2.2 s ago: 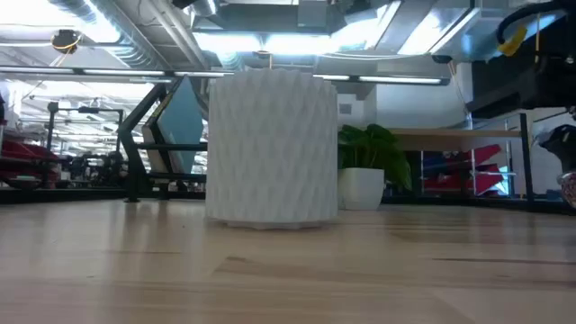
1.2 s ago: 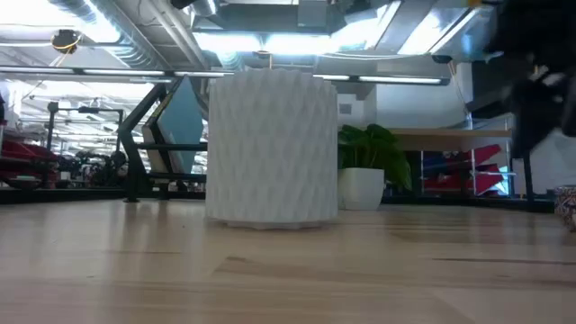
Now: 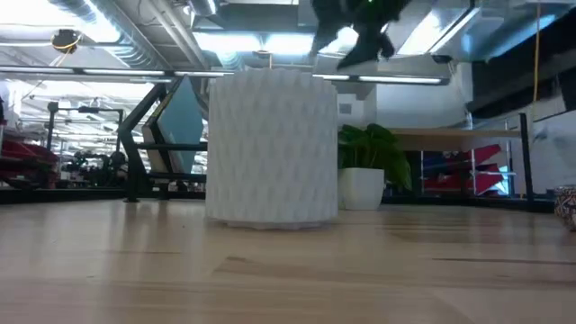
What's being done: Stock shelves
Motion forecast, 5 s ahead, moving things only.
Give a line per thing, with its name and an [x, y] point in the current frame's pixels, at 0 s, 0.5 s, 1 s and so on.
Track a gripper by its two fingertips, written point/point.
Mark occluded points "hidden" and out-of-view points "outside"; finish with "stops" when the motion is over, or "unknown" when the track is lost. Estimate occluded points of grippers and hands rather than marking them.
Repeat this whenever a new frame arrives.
bright blue box: hidden hidden hidden hidden hidden [333, 112] [330, 119] [328, 126] stops
right gripper: [311, 57]/[337, 69] [313, 94]/[333, 105] [319, 100]/[333, 110] [325, 101]/[332, 107] [328, 96]/[336, 102] [328, 96]/[337, 102] [324, 101]/[336, 110] [320, 107]/[335, 117] [326, 106]/[341, 118] [334, 104]/[349, 117] [335, 98]/[351, 110]

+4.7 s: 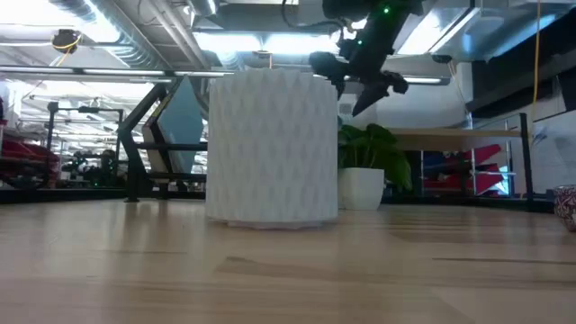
bright blue box: [329, 128] [333, 125] [336, 122] [339, 120] [340, 120] [341, 120] [365, 118] [426, 115] [486, 111] [531, 151] [534, 192]
right gripper: [337, 103]/[352, 117] [334, 94]/[350, 105] [331, 84]/[348, 94] [328, 74]/[347, 82] [333, 93]/[351, 99] [337, 112]/[355, 117] [365, 118]/[381, 121] [428, 103]/[442, 108] [491, 89]/[502, 94] [529, 135]/[537, 142] [540, 157]/[547, 161]

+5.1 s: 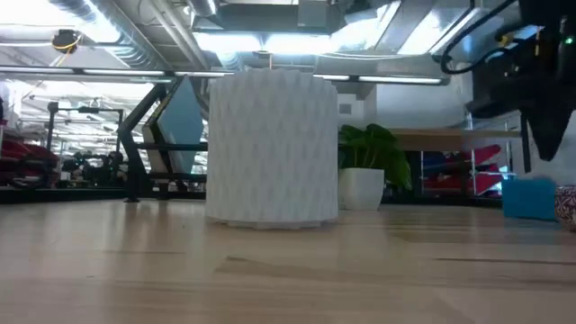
leafy plant in white pot: [365, 167] [365, 167] [365, 167] [365, 167] [363, 167] [363, 167] [379, 153] [437, 116] [483, 117] [487, 127] [492, 137]
right gripper: [542, 157]/[549, 162] [435, 67]/[463, 87] [392, 153]/[423, 169] [356, 207]/[399, 207] [338, 196]/[385, 200] [344, 197]/[384, 196] [378, 184]/[415, 186] [457, 150]/[498, 150] [518, 153]/[564, 144] [524, 138]/[568, 131] [530, 123]/[573, 118]

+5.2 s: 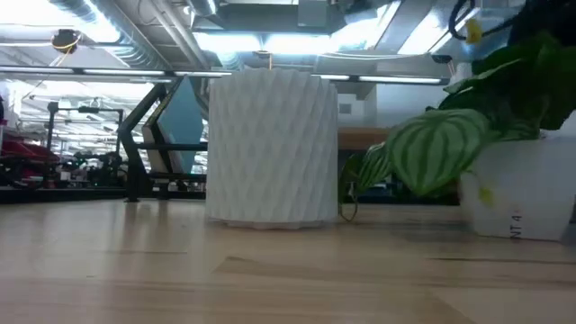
thin pale blue book: [184, 128] [184, 128] [184, 128] [184, 128] [184, 128] [192, 121] [229, 52] [200, 81] [97, 159] [92, 184] [88, 203]
left gripper: outside outside [171, 62]/[184, 59] [164, 92]/[181, 92] [164, 113]/[178, 115] [175, 111]/[180, 114] [188, 31]/[194, 33] [142, 43]/[148, 47] [38, 126]/[42, 131] outside outside

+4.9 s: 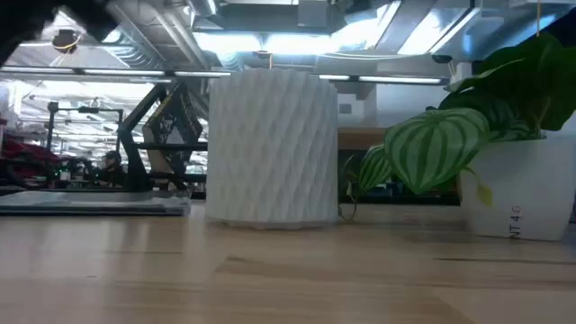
black book The Outsiders: [171, 135] [171, 135] [171, 135] [173, 134] [176, 133] [203, 103] [220, 22] [241, 18] [187, 27] [211, 17] [236, 8]
white textured vase: [272, 149] [272, 149] [272, 149] [272, 149] [272, 149] [272, 149] [272, 149] [273, 149] [281, 147] stops
left gripper: outside outside outside [181, 87]/[197, 89] [182, 96]/[196, 98] [200, 72]/[207, 74] outside outside [144, 7]/[155, 2] outside outside

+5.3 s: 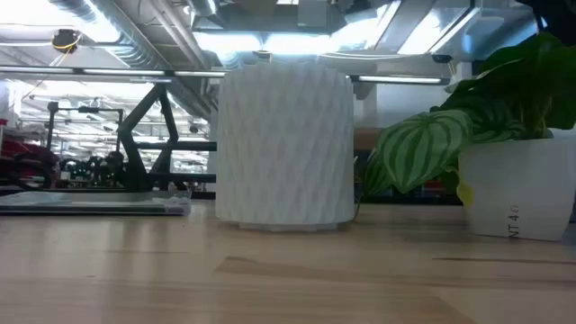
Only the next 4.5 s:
black book The Outsiders: [250, 2] [239, 9] [228, 15] [227, 19] [193, 29] [122, 76] [127, 107] [118, 145] [91, 167] [97, 171]
left gripper: outside outside outside outside outside [83, 47]/[101, 39] [96, 77]/[114, 69] [85, 122]/[102, 114] [64, 159]/[78, 148] [59, 164]/[72, 151]
right gripper: outside outside [248, 22]/[270, 13] [250, 26]/[278, 20] [245, 32]/[277, 42] [247, 32]/[288, 52] [249, 33]/[296, 56] [241, 25]/[295, 50] [225, 9]/[287, 38] [225, 9]/[288, 38]

